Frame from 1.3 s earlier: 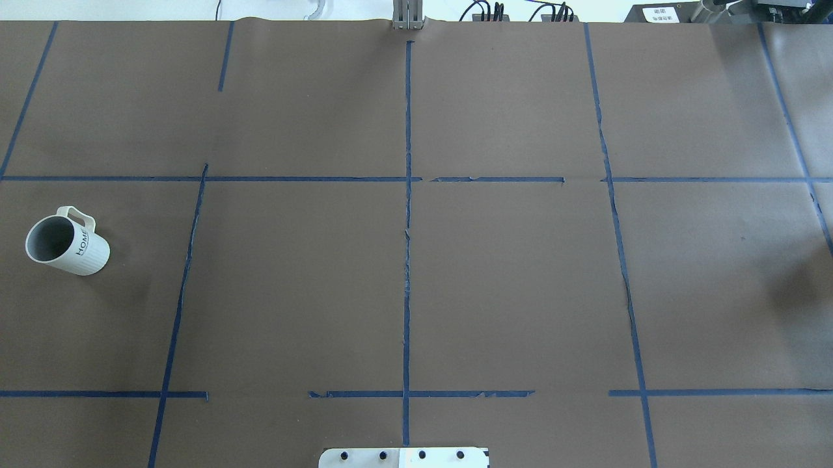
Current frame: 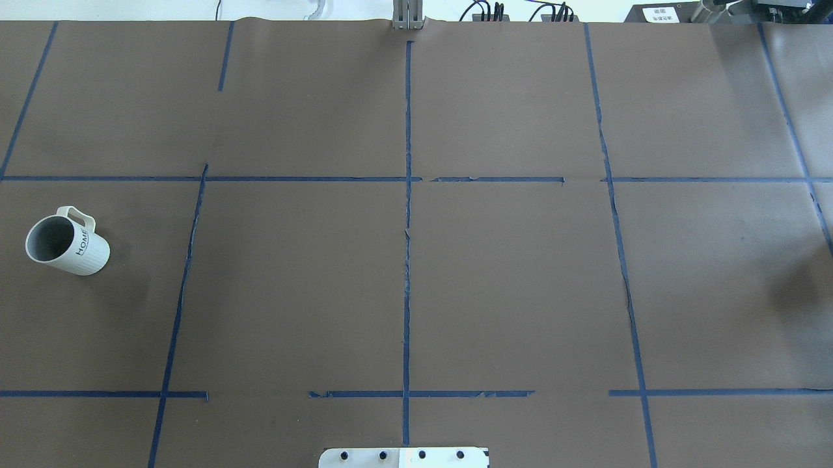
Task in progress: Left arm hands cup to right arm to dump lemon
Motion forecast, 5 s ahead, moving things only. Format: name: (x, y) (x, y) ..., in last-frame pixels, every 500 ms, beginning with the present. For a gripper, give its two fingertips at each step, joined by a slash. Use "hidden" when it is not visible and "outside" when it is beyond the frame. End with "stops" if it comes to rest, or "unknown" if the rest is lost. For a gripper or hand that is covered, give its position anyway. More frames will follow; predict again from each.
white mug: (68, 242) (68, 242) (68, 242) (68, 242) (73, 232) (79, 220) (101, 194) (153, 152) (219, 135) (266, 126) (307, 121)
robot's left gripper: outside outside outside/(21, 227) (7, 241)/(43, 240) (23, 249)/(50, 248) (39, 242)/(41, 242) (61, 198)/(63, 198) (117, 152)/(119, 151) (186, 144)/(188, 143) (236, 137)/(238, 136) (281, 135)/(283, 133)
robot's right gripper: outside outside outside outside outside outside outside (787, 116)/(822, 83) (627, 97)/(658, 60) (475, 126)/(512, 81) (393, 163)/(437, 118)

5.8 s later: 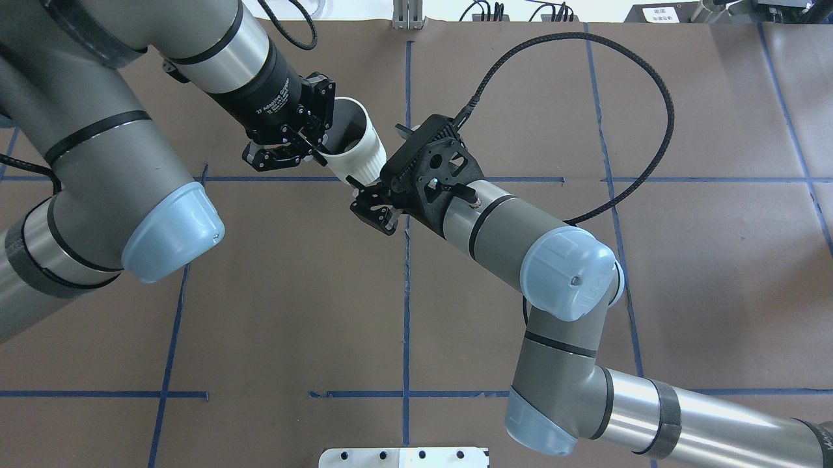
white mug: (353, 140) (362, 145) (364, 148) (366, 150) (382, 146) (441, 130) (564, 132) (686, 133) (798, 142) (828, 187) hidden
yellow lemon: hidden hidden hidden (376, 161) (392, 159) (422, 144) hidden hidden hidden hidden hidden
robot's left gripper: (323, 159)/(324, 157) (333, 164)/(335, 162) (339, 173)/(341, 171) (326, 176)/(344, 160) (216, 162)/(274, 122) (103, 149)/(163, 138) (17, 133)/(77, 138) (4, 141)/(66, 141) (5, 143)/(68, 139) (11, 141)/(73, 137) (18, 133)/(81, 130)
robot's right gripper: (350, 178)/(394, 132) (348, 180)/(392, 133) (348, 179)/(392, 133) (348, 182)/(389, 140) (353, 187)/(394, 146) (412, 146)/(456, 116) (514, 96)/(561, 85) (653, 110)/(699, 102) (759, 159)/(800, 152) outside outside

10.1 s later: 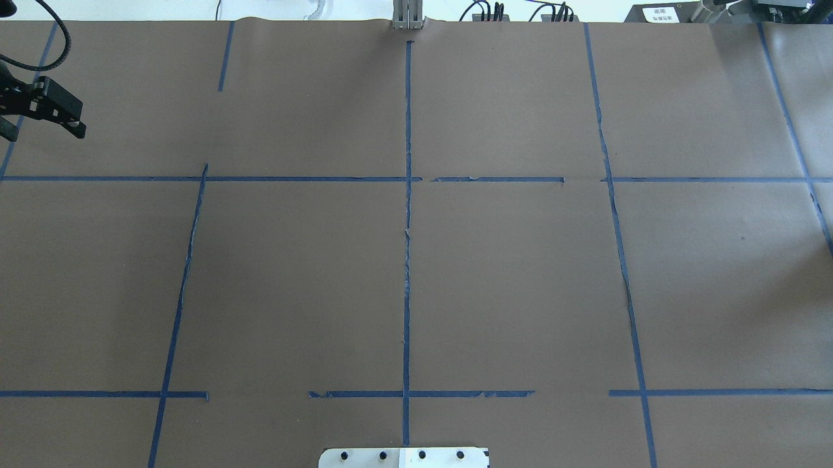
white mug: hidden hidden hidden hidden (817, 83) (675, 40) (529, 72) (413, 113) (373, 142) (355, 157) (354, 160)
robot's left gripper: (18, 136)/(80, 133) (23, 135)/(84, 133) (50, 117)/(111, 115) (95, 113)/(154, 110) (142, 137)/(197, 137) (155, 133)/(214, 125) (198, 130)/(244, 116) (244, 122)/(288, 103) (278, 131)/(317, 112) (293, 150)/(329, 134) (300, 167)/(334, 154)
robot's right gripper: outside outside outside outside (799, 91)/outside (640, 65)/(677, 45) (460, 95)/(503, 77) (394, 138)/(438, 119) (354, 167)/(399, 147) (340, 180)/(385, 160) (335, 186)/(381, 166)

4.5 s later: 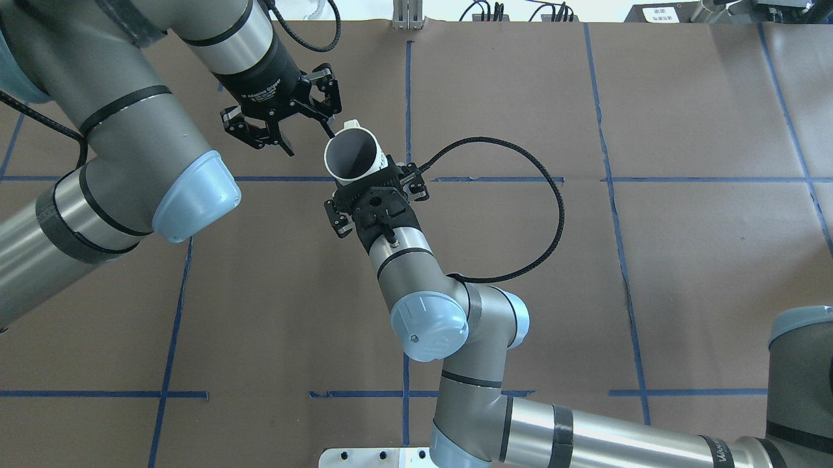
white mug: (355, 157) (354, 160) (352, 163) (351, 164) (350, 165) (349, 165) (347, 164) (342, 151) (274, 156) (204, 162) (133, 181)
robot's left gripper: (292, 150)/(329, 134) (300, 167)/(334, 153) (306, 175)/(334, 164) (310, 179)/(330, 171) (314, 178)/(334, 171) (323, 176)/(325, 175) (322, 176)/(324, 176) (315, 156)/(317, 155) (267, 125)/(269, 124) (182, 141)/(185, 141) (92, 182)/(94, 182)
robot's right gripper: (340, 180)/(385, 160) (336, 186)/(381, 166) (334, 188)/(380, 167) (333, 188)/(379, 167) (332, 188)/(378, 167) (330, 188)/(377, 167) (329, 191)/(379, 167) (330, 197)/(380, 173) (330, 201)/(380, 178) (347, 159)/(396, 136) (405, 111)/(452, 93)

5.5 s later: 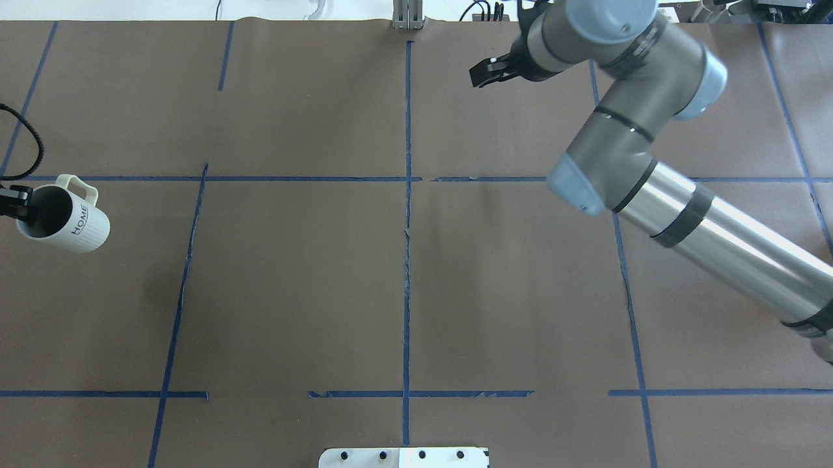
white mug: (64, 216) (55, 231) (56, 233) (57, 236) stops
robot's left gripper: (31, 214)/(33, 214) (22, 230)/(24, 230) (25, 232)/(27, 232) (26, 234)/(28, 234) (25, 230)/(43, 230) (4, 223)/(51, 225) outside outside outside outside outside
robot's right gripper: (481, 83)/(527, 71) (588, 56)/(634, 50) (651, 68)/(694, 56) (665, 79)/(708, 66) (668, 81)/(711, 68) (669, 84)/(713, 71) (680, 93)/(723, 81) (738, 103)/(784, 87) outside outside outside

